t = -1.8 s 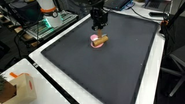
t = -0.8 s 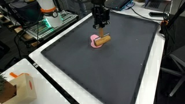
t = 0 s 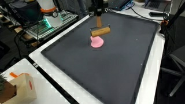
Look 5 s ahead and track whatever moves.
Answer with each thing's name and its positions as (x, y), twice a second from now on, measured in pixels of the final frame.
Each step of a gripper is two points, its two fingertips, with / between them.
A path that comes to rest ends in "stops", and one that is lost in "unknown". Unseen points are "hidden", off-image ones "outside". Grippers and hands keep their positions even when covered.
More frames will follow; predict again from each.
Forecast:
wooden hand roller: (100, 28) (96, 26) (95, 25) (94, 32) (94, 38) (92, 43) (91, 46) (91, 47) (92, 48) (93, 48) (95, 46)
gripper: (99, 16)/(97, 14) (92, 13)/(91, 10) (92, 13)/(91, 10) (89, 22)/(90, 17) (89, 32)/(91, 25) (85, 39)/(88, 31) (84, 43)/(87, 35) (84, 45)/(88, 38) (85, 46)/(88, 39) (86, 46)/(89, 38) (88, 44)/(91, 36)

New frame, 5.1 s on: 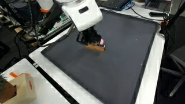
wooden hand roller: (95, 46) (99, 35) (97, 24) (95, 19) (94, 18) (96, 19) (98, 19) (100, 21) (101, 24) (101, 26) (102, 28)
gripper: (89, 43)/(92, 36) (94, 31)/(96, 23) (94, 11)/(95, 6) (92, 3)/outside (91, 3)/outside (92, 4)/(93, 0) (99, 4)/(99, 2) (102, 8)/(101, 7) (103, 13)/(102, 12) (104, 17)/(105, 15) (105, 18)/(106, 17)

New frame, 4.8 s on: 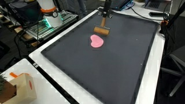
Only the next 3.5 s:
wooden hand roller: (102, 27) (103, 28) (104, 28) (106, 29) (108, 28) (107, 23) (104, 18) (101, 15)
gripper: (104, 17)/(105, 17) (105, 18)/(106, 17) (106, 18)/(107, 17) (108, 18)/(109, 17) (108, 16)/(110, 15) (107, 9)/(109, 8) outside outside

